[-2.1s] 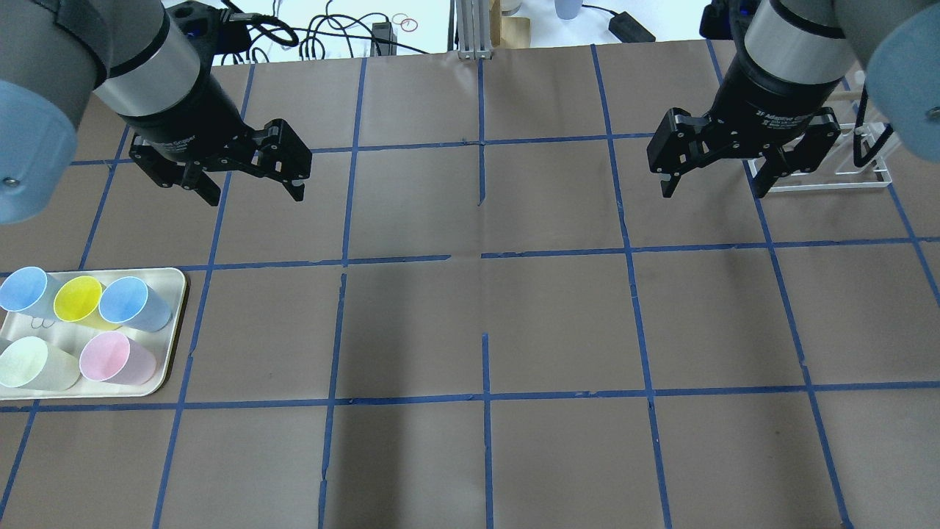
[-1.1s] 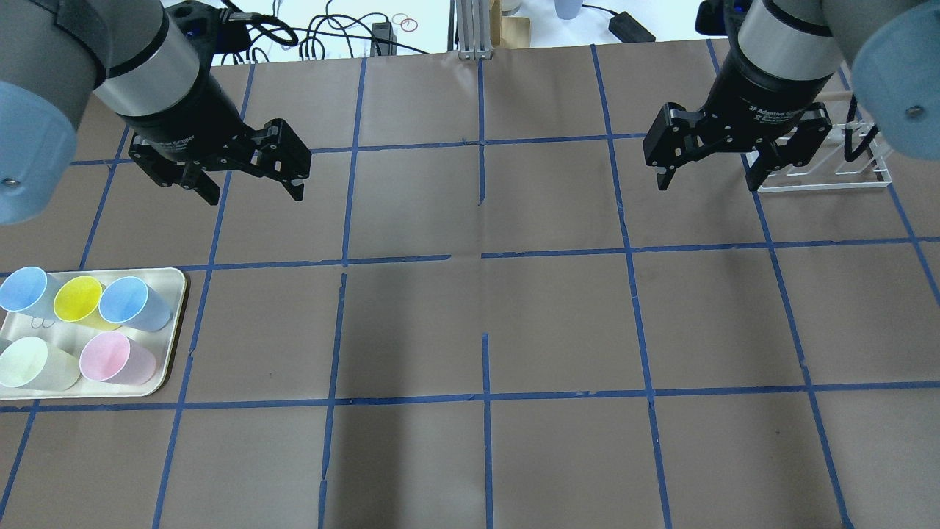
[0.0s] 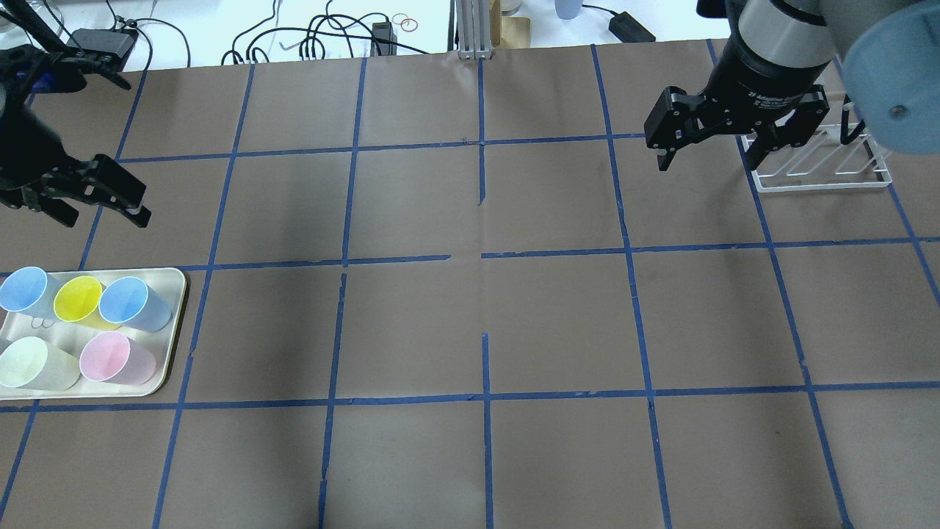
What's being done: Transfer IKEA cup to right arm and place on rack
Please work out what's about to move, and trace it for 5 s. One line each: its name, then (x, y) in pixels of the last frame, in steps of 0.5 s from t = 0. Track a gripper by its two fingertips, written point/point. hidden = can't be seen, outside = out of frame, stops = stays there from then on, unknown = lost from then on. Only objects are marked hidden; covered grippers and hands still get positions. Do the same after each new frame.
robot's left gripper: (78, 219)/(146, 219) (41, 271)/(99, 276) (61, 318)/(111, 330) (62, 334)/(110, 347) (62, 341)/(109, 353) (64, 346)/(110, 359) (70, 349)/(111, 360) (87, 355)/(111, 362) (92, 357)/(114, 363) (99, 359)/(109, 361) (98, 355)/(100, 355)
robot's right gripper: (666, 163)/(746, 163) (663, 167)/(742, 168) (663, 169)/(742, 170) (664, 169)/(743, 170) (658, 170)/(735, 171) (636, 170)/(710, 175) stops

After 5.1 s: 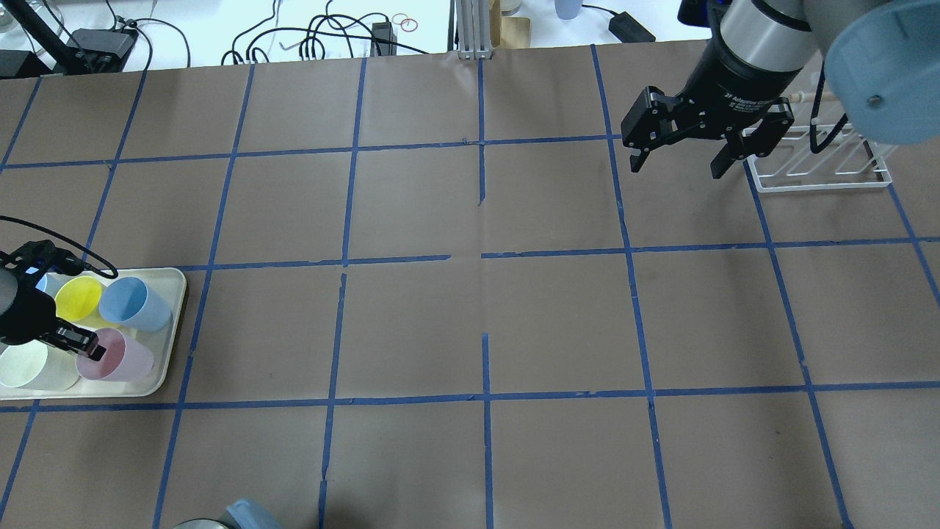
pink plastic cup: (115, 356) (111, 342) (123, 313) (257, 238) (338, 189) (394, 152) (451, 115) (490, 100) (496, 103) (498, 109) (498, 111)
robot's left gripper: (97, 353)/(98, 354) (88, 335)/(90, 335) (134, 300)/(135, 300) (250, 251)/(251, 250) (337, 185)/(337, 184) (409, 151)/(410, 149) (452, 138)/(452, 135) (484, 134)/(484, 131) (488, 140)/(488, 137) stops
robot's right gripper: (639, 165)/(713, 171) (592, 152)/(661, 171) (535, 96)/(590, 144) (509, 49)/(540, 116) (538, 39)/(547, 114) (539, 31)/(537, 115) (537, 25)/(537, 104) (536, 33)/(535, 113) (535, 44)/(533, 129) (533, 50)/(531, 140) (529, 62)/(528, 151)

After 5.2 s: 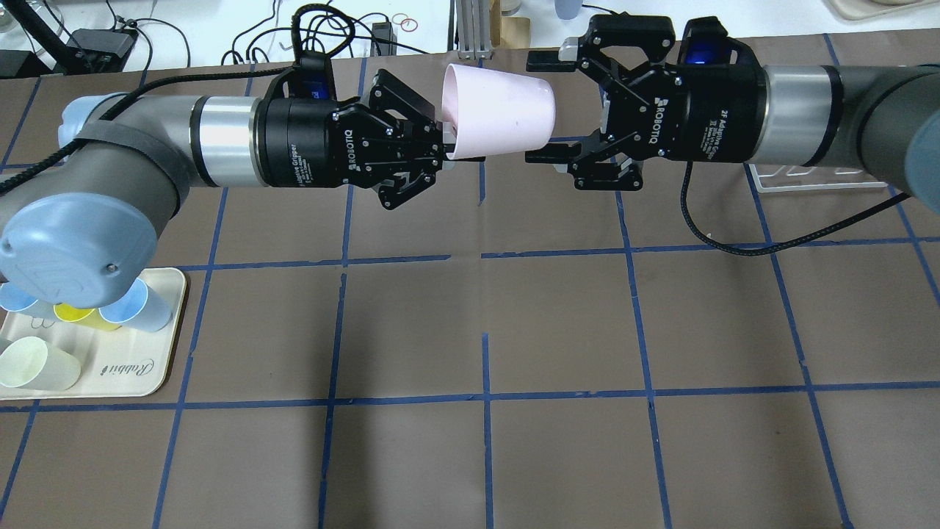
pink plastic cup: (498, 112) (495, 112) (498, 114) (513, 105) (542, 90) (629, 107) (747, 165) (807, 172) (836, 151) (866, 131) (872, 123)
robot's left gripper: (488, 147)/(488, 145) (488, 147)/(488, 144) (487, 157)/(489, 137) (470, 181)/(478, 102) (449, 187)/(470, 110) (390, 182)/(431, 119) (286, 197)/(348, 164) (230, 219)/(302, 200) (223, 204)/(296, 195) (221, 193)/(294, 181) (215, 187)/(289, 176)
robot's right gripper: (526, 65)/(526, 150) (520, 74)/(520, 144) (519, 83)/(521, 146) (527, 83)/(532, 145) (553, 50)/(555, 118) (630, 57)/(635, 120) (746, 131)/(774, 169) (835, 147)/(881, 160) (878, 118)/(930, 118) (877, 103)/(927, 100) (872, 100)/(921, 95)

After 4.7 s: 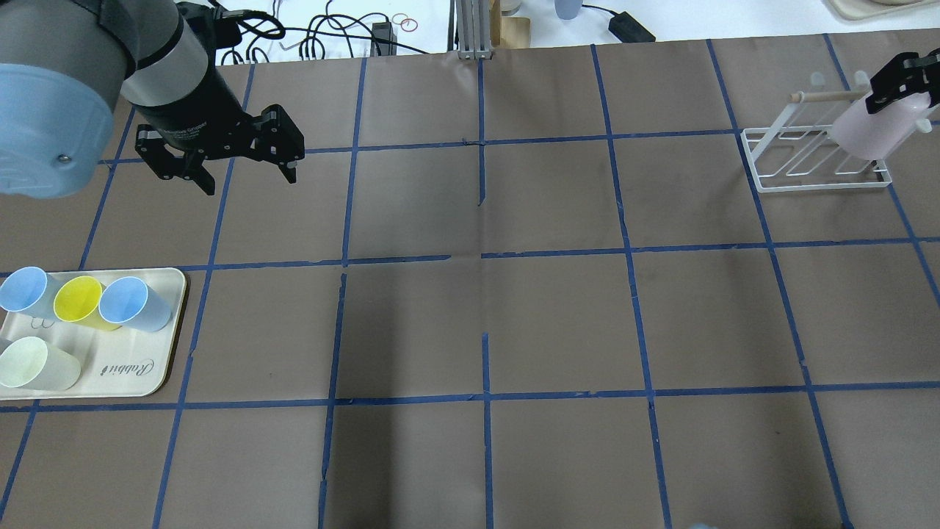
pink plastic cup: (877, 123) (869, 122) (856, 124) (849, 127) (844, 130) (835, 138) (828, 146) (824, 150) stops
robot's right gripper: (877, 101)/(927, 97) (868, 100)/(916, 95) (854, 103)/(900, 98) (848, 105)/(893, 100) (843, 106)/(887, 102) (834, 117)/(876, 113) (825, 126)/(866, 123) (821, 131)/(861, 128) (816, 129)/(872, 124) (809, 118)/(870, 113) (792, 127)/(866, 129)

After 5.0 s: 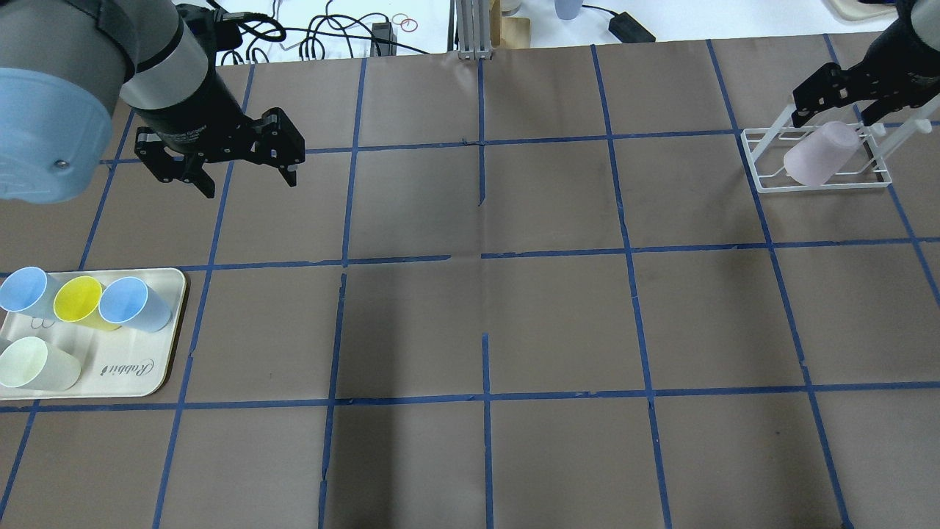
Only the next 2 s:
robot's right gripper: (794, 125)/(867, 127) (721, 167)/(801, 164) (691, 204)/(774, 198) (692, 248)/(776, 243) (690, 250)/(775, 250)

